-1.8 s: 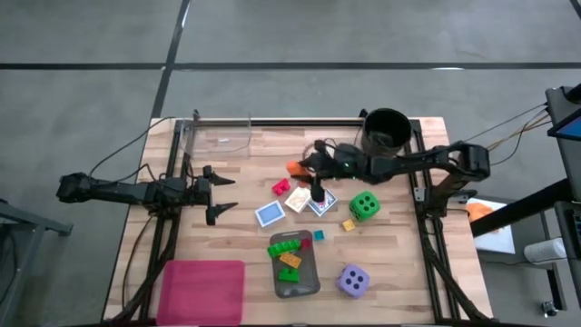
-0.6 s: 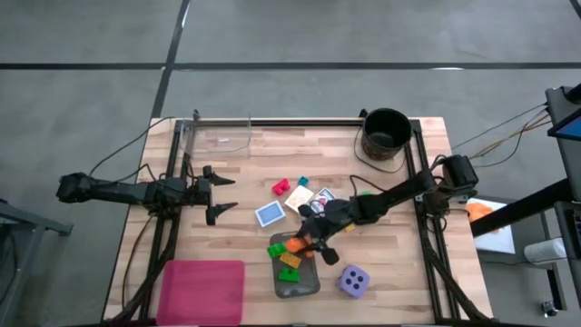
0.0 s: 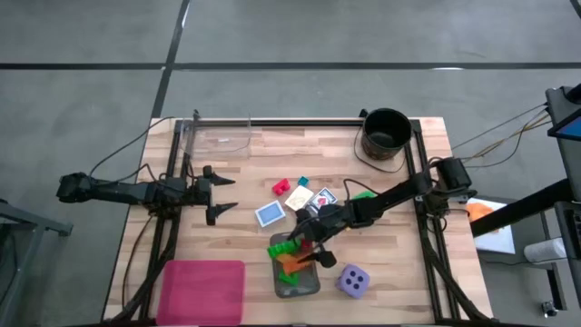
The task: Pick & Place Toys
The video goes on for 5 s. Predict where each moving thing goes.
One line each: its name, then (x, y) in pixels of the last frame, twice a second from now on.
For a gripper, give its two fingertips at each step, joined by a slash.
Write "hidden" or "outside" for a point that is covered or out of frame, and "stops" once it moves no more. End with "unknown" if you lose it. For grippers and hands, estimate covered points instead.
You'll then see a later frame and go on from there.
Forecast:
yellow cube: (349, 224) hidden hidden hidden hidden hidden hidden hidden hidden (302, 251) (299, 250)
robot's right gripper: (297, 262)/(287, 241) (295, 258)/(284, 235) (324, 240)/(320, 218) (349, 236)/(347, 214) (351, 238)/(347, 216) (349, 234)/(348, 227) (341, 230)/(340, 223) (310, 256)/(306, 248) (306, 257)/(303, 250) (305, 259)/(298, 241) (303, 259)/(297, 245)

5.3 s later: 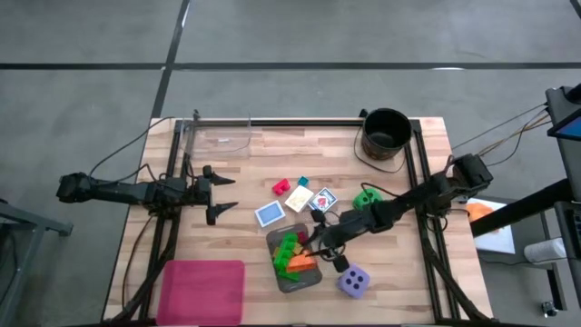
teal cube: hidden hidden (319, 235) hidden hidden hidden hidden (302, 251) (304, 251) (302, 249) hidden
robot's right gripper: (305, 255)/(302, 247) (316, 240)/(314, 228) (322, 244)/(318, 224) (319, 244)/(316, 227) (322, 238)/(320, 232) (318, 238)/(316, 231) (301, 257)/(297, 250) (300, 257)/(295, 247) (302, 257)/(295, 237) (300, 255)/(294, 235) (299, 249)/(296, 242)

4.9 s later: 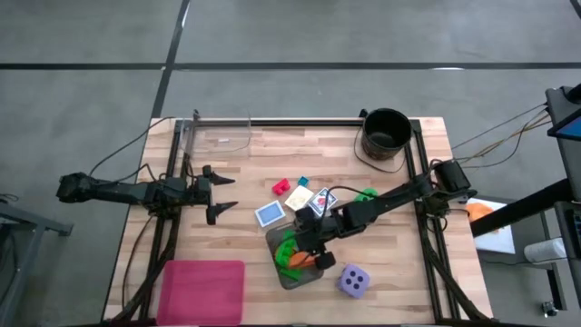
red block: (281, 186) (281, 186) (281, 186) (281, 186) (281, 186) (281, 186) (281, 185) (281, 182) (279, 173) (272, 197) (275, 222)
robot's left gripper: (235, 182)/(238, 202) (235, 182)/(238, 202) (235, 181)/(238, 202) (237, 177)/(240, 197) (255, 172)/(263, 191) (276, 169)/(285, 186) (277, 176)/(285, 193) (278, 176)/(282, 184) (278, 169)/(282, 176) (275, 198)/(274, 207) (277, 219)/(275, 229)
robot's right gripper: (299, 249)/(296, 242) (299, 255)/(292, 232) (288, 255)/(282, 238) (296, 238)/(292, 220) (315, 221)/(313, 203) stops

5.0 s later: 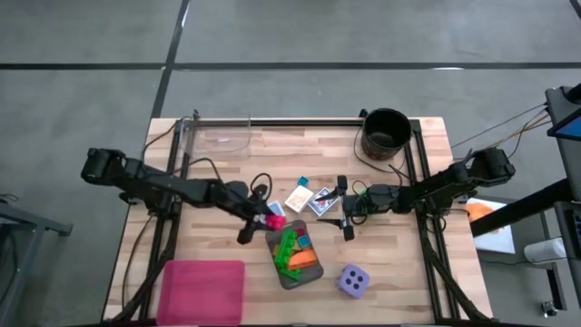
red block: (275, 222) (279, 231) (280, 237) (275, 238) stops
cream card deck: (299, 199) (299, 199) (299, 199) (299, 199) (299, 199) (299, 199) (297, 200) (299, 199) (296, 206) (294, 212) (294, 212)
robot's left gripper: (277, 219)/(275, 229) (283, 231)/(279, 241) (285, 233)/(278, 248) (288, 222)/(279, 245) (267, 191)/(263, 214) (252, 182)/(250, 205) stops
robot's right gripper: (316, 219)/(315, 201) (316, 219)/(315, 201) (316, 219)/(315, 202) (316, 218)/(315, 201) (302, 202)/(304, 187) (303, 185)/(306, 171) (299, 187)/(303, 175) (301, 186)/(303, 177) (305, 180)/(305, 179) (304, 178)/(304, 178) (302, 190)/(302, 181)

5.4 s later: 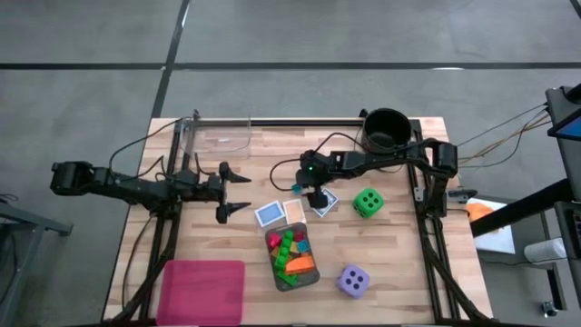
teal cube: (297, 188) (296, 188) (296, 188) hidden hidden (286, 200) (289, 217) (291, 234) (296, 233) stops
robot's right gripper: (302, 196)/(299, 178) (299, 192)/(297, 178) (297, 195)/(294, 181) (297, 194)/(296, 188) (295, 188)/(294, 181) (287, 216)/(284, 209) (294, 248)/(290, 241) (293, 246)/(287, 230) (294, 246)/(286, 224) (302, 224)/(301, 200) (338, 208)/(344, 187)

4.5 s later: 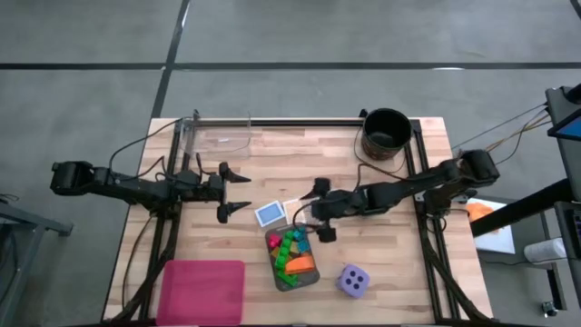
green die: hidden (368, 203) (368, 203) hidden hidden hidden (361, 197) (326, 197) (291, 196) (261, 204) (251, 233)
robot's left gripper: (251, 181)/(251, 203) (251, 181)/(251, 203) (251, 181)/(251, 203) (251, 181)/(251, 203) (251, 181)/(251, 203) (251, 181)/(251, 203) (251, 181)/(251, 203) (251, 181)/(251, 203) (246, 176)/(246, 199) (238, 173)/(239, 196) (232, 171)/(233, 194)
robot's right gripper: (302, 224)/(301, 200) (338, 208)/(344, 187) (359, 207)/(368, 187) (365, 209)/(374, 190) (364, 205)/(373, 188) (366, 200)/(369, 193) (358, 196)/(360, 190) (330, 193)/(332, 187) (296, 184)/(296, 178) (265, 203)/(263, 198) (254, 233)/(250, 228)

